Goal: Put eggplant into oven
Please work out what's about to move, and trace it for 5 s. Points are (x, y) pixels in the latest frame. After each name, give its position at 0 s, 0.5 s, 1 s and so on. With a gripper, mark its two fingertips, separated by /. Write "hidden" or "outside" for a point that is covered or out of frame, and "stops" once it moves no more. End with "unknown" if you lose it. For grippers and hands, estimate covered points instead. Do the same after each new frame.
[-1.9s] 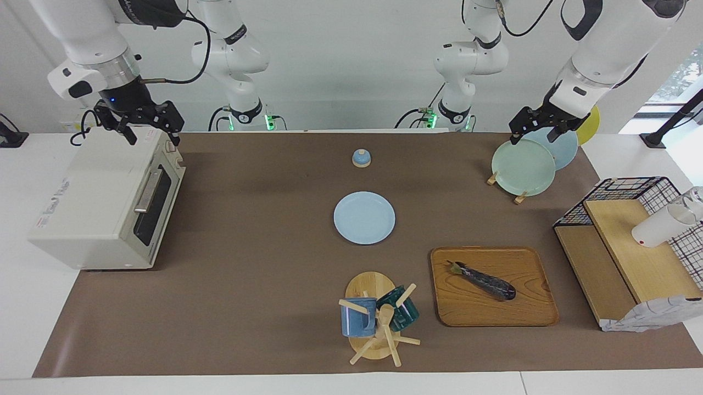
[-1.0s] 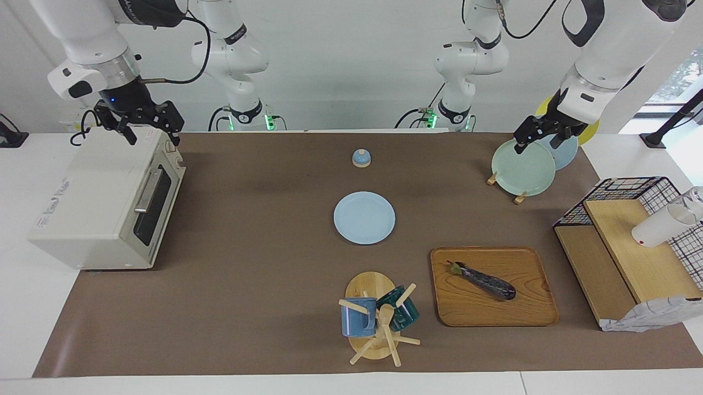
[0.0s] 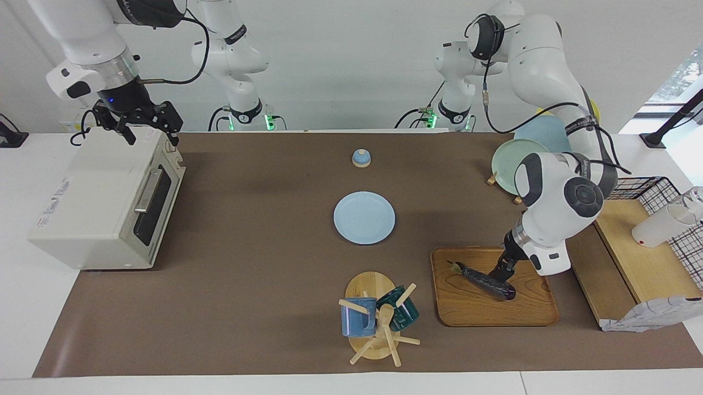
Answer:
dark purple eggplant: (484, 281) (484, 281) (484, 281) (488, 284) (469, 261) (393, 220) (371, 210) (365, 210) stops
oven door with glass window: (156, 205) (156, 205) (156, 205) (156, 205) (157, 213) (176, 222) (186, 223) stops
robot's left gripper: (495, 277)/(505, 250) (494, 298)/(496, 269) (486, 298)/(488, 272) (488, 291)/(489, 281) (469, 269)/(473, 260) (387, 224)/(397, 222) (360, 207)/(370, 207) (357, 209)/(375, 209) (402, 216)/(432, 213) (464, 225)/(495, 222) (489, 204)/(522, 200)
robot's right gripper: (133, 142)/(174, 143) (151, 170)/(162, 171) (144, 186)/(144, 186) (151, 192)/(151, 192) (164, 194)/(164, 194) (210, 214)/(210, 214) (223, 229)/(223, 229) (226, 221)/(227, 221) (179, 171)/(185, 170) (163, 157)/(184, 156) (259, 175)/(281, 173)

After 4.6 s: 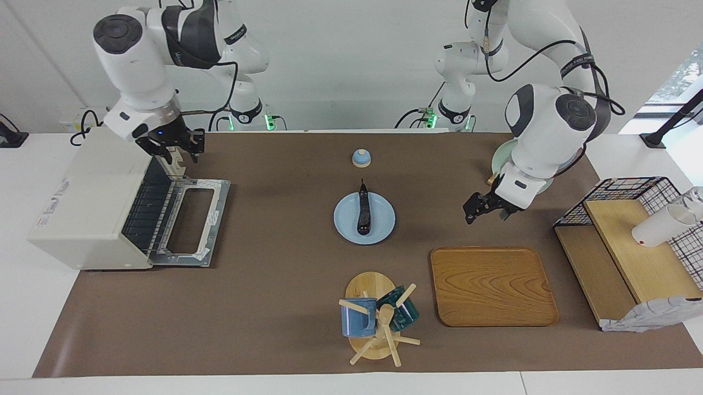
dark purple eggplant: (365, 212) (365, 212) (365, 212) (365, 212) (365, 210) (349, 210) (299, 211) (206, 197) (146, 212) stops
light blue plate: (365, 217) (365, 217) (365, 217) (365, 217) (364, 216) (348, 216) (300, 214) (209, 196) (154, 212) stops
robot's left gripper: (471, 222)/(502, 218) (492, 191)/(526, 187) (493, 160)/(528, 157) (514, 153)/(550, 152) (515, 144)/(550, 141) stops
robot's right gripper: (172, 161)/(196, 160) (288, 183)/(310, 181) (358, 204)/(383, 202) (382, 214)/(403, 211) (382, 212)/(397, 208) (377, 211)/(380, 211) (330, 212)/(332, 212) (240, 194)/(243, 194) (181, 205)/(184, 205) (178, 208)/(189, 209) (208, 211)/(213, 211)

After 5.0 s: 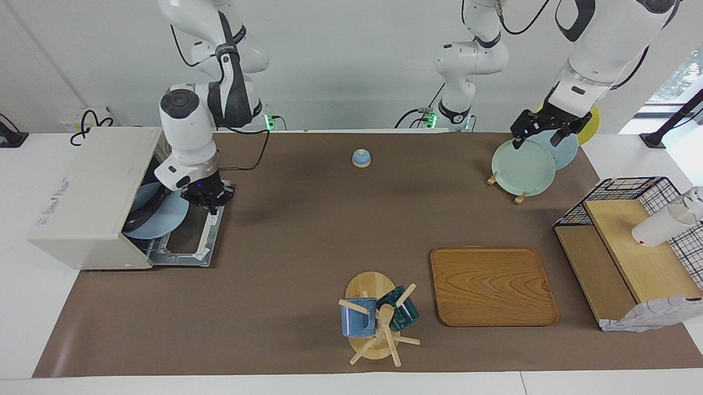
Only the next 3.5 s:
light blue plate: (156, 211) (156, 211) (156, 211) (138, 208) (132, 208) stops
oven door with glass window: (190, 222) (190, 222) (190, 222) (169, 214) (156, 205) stops
robot's right gripper: (212, 214)/(215, 214) (232, 230)/(233, 230) (221, 230)/(221, 230) (188, 210)/(188, 210) (145, 199)/(145, 198) (127, 178)/(151, 175) (135, 157)/(177, 155) (133, 147)/(175, 147)

